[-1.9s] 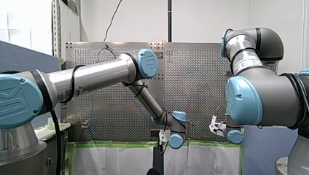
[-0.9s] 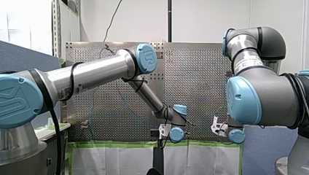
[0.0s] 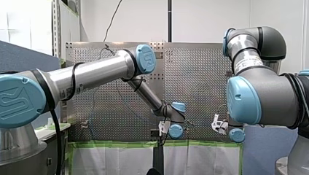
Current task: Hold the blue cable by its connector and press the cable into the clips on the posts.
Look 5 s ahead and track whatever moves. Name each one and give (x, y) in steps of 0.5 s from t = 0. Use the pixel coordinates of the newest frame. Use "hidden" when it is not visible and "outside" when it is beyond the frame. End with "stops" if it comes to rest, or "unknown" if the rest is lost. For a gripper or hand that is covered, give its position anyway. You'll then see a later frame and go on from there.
robot's left gripper: (180, 125) (178, 125) (178, 126) (177, 122) (174, 119) (173, 119) (172, 119) (172, 120) (175, 125) (179, 129) (184, 131)

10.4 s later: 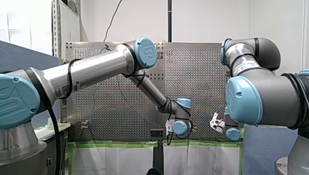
robot's left gripper: (190, 125) (190, 125) (190, 126) (188, 123) (187, 112) (183, 104) (177, 103) (171, 100) (167, 92) (161, 88) (155, 85)
robot's right gripper: (221, 124) (221, 124) (221, 124) (221, 124) (221, 124) (221, 125) (220, 125) (219, 125) (219, 123) (220, 116) (221, 106)

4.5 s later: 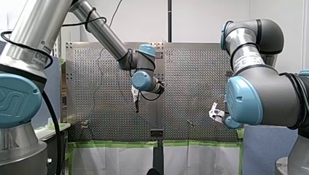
blue cable: (147, 120) (149, 118) (152, 116) (153, 114) (155, 111) (156, 109) stops
robot's left gripper: (161, 88) (155, 85) (148, 84) (142, 81) stops
robot's right gripper: (220, 116) (221, 106) (216, 97) (216, 85) stops

